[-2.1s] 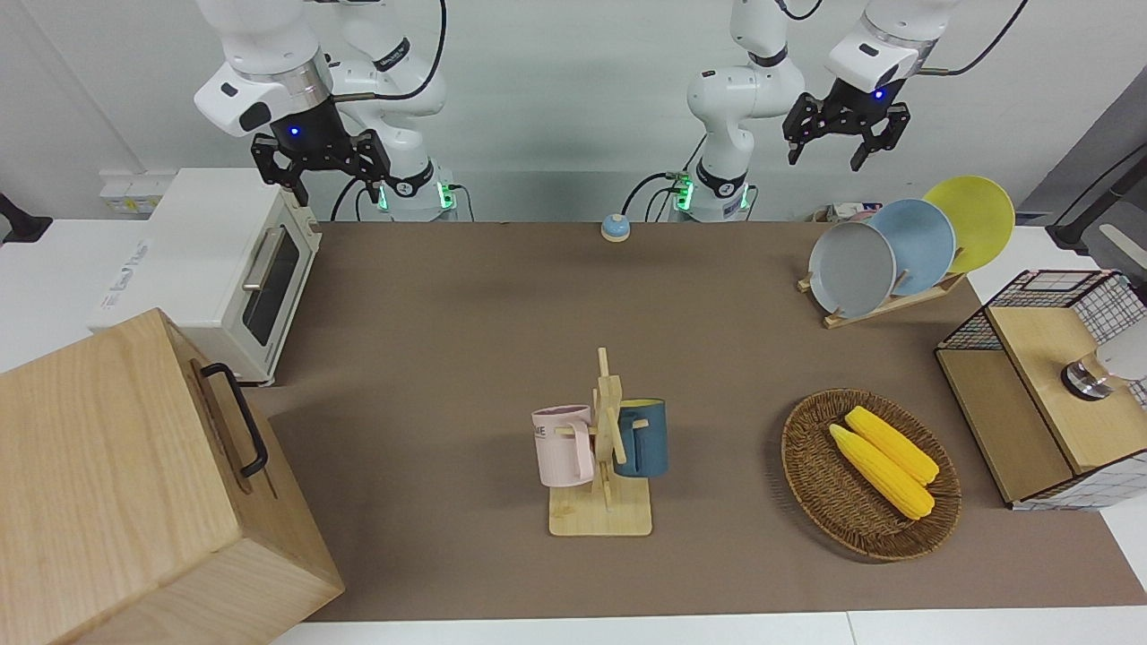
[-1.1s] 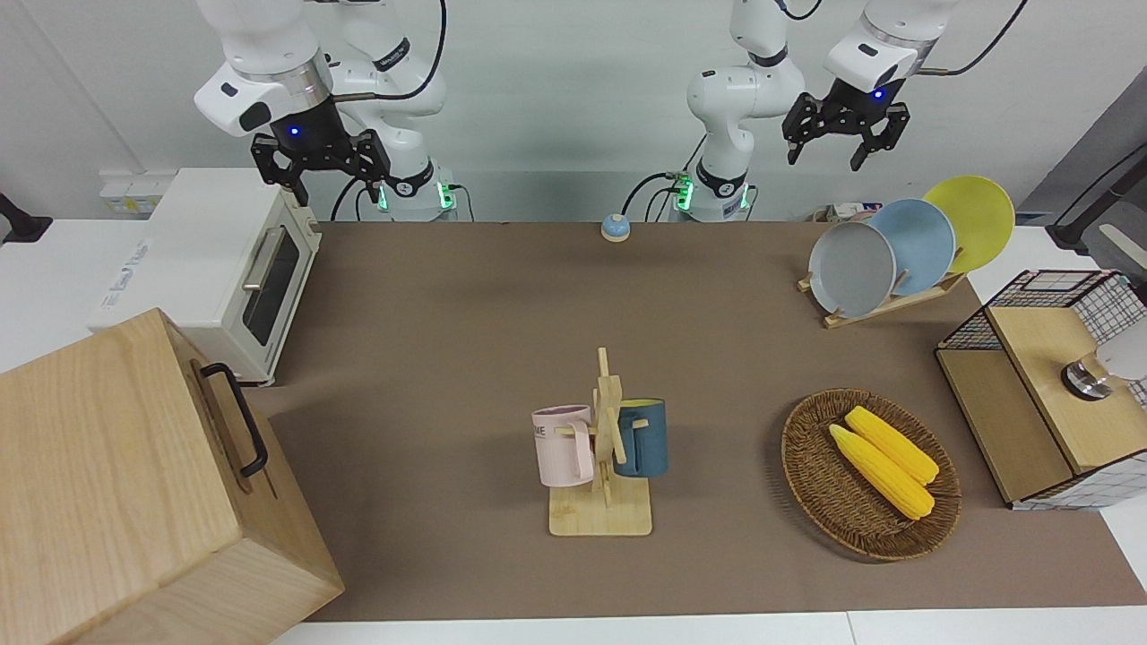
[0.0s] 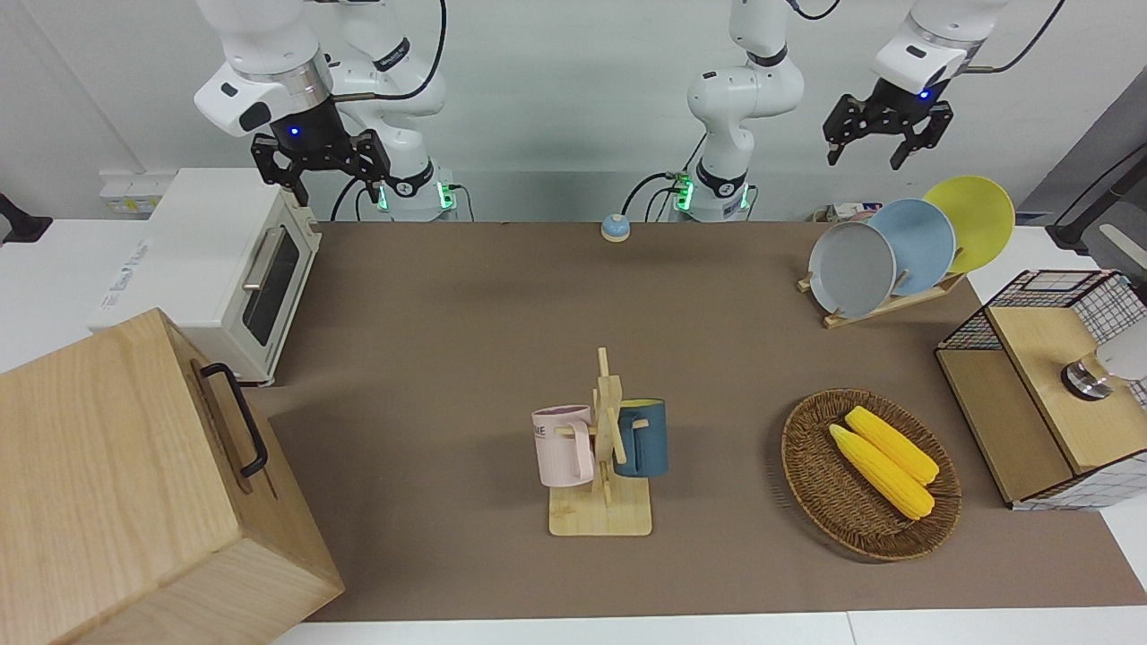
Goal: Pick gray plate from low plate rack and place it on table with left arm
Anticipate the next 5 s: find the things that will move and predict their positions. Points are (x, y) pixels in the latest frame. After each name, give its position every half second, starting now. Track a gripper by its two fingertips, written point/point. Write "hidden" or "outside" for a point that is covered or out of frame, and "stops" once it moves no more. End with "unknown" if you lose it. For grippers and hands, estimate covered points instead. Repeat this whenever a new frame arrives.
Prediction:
right gripper: (832, 163)/(894, 168) (850, 179)/(912, 183) (868, 194)/(929, 197) (876, 213)/(936, 214) (867, 233)/(924, 235) (862, 246)/(918, 246) (859, 255)/(910, 255) (858, 260)/(901, 260) (874, 261)/(890, 260) (879, 261)/(888, 259) (886, 249)/(895, 247)

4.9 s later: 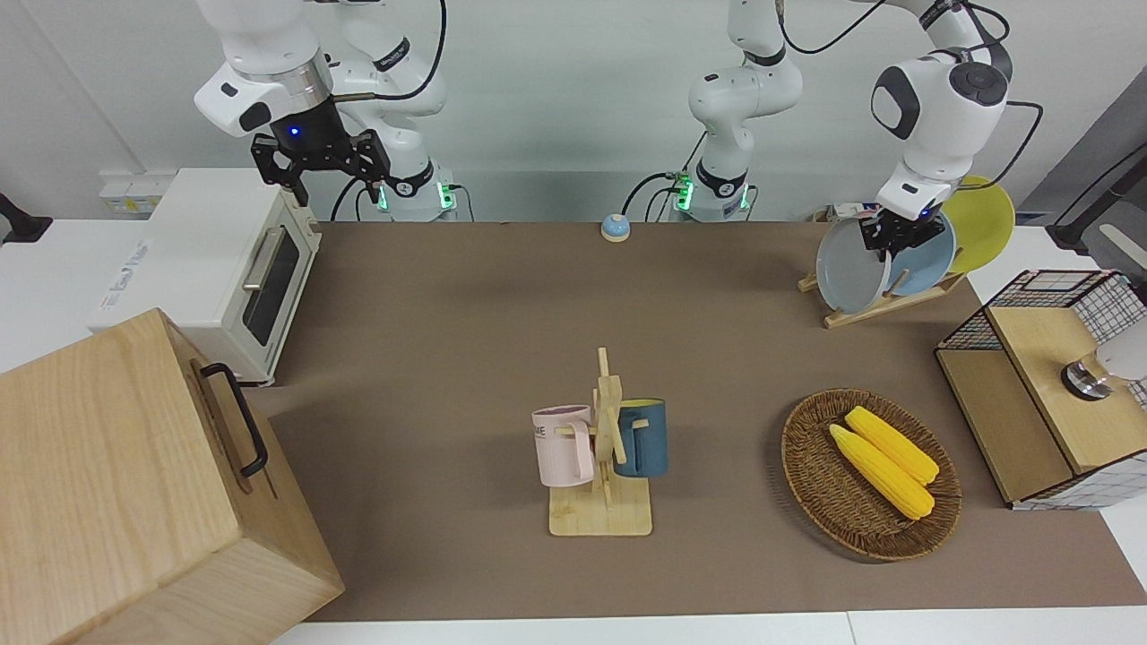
gray plate: (855, 265) (870, 226) (848, 199) (797, 194) (772, 202) (753, 223) (738, 248) (735, 263) (732, 279) (730, 286) (729, 290)
right gripper: (880, 260)/(889, 258) (900, 220)/(909, 219) (882, 192)/(891, 192) (836, 190)/(844, 188) (808, 202)/(815, 201) (786, 225)/(793, 225) (770, 249)/(777, 248) (767, 266)/(774, 263) (764, 282)/(770, 279) (765, 285)/(782, 285) (768, 283)/(800, 288)

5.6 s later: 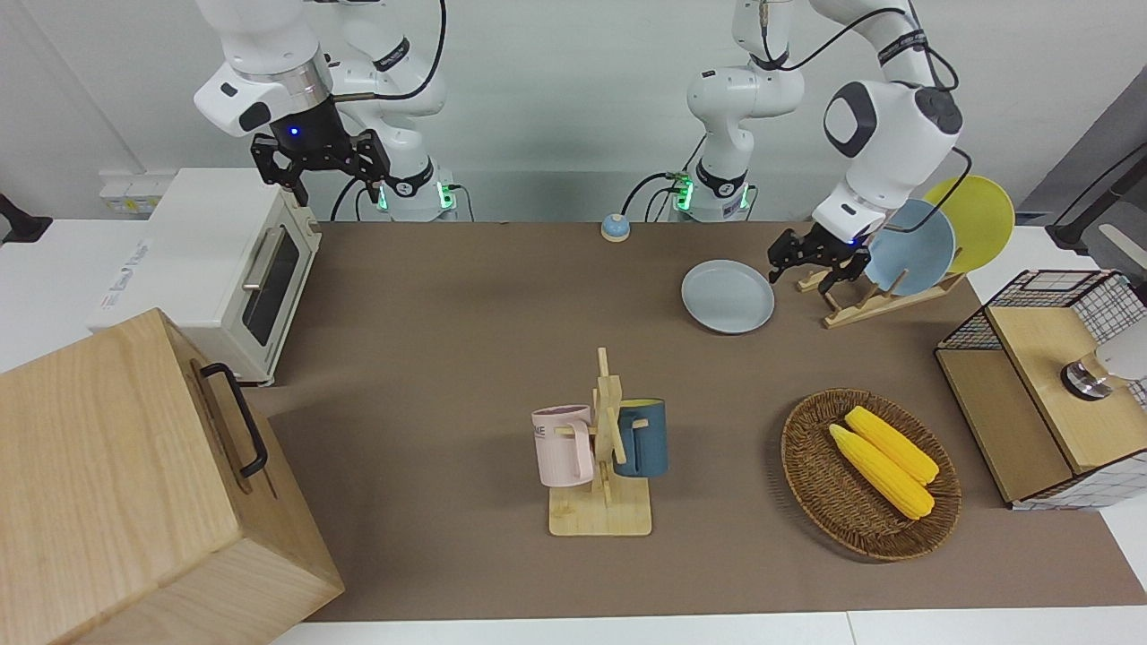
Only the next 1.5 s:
right gripper: (771, 281)/(821, 292) (783, 261)/(838, 270) (804, 226)/(865, 232) (810, 222)/(871, 228)

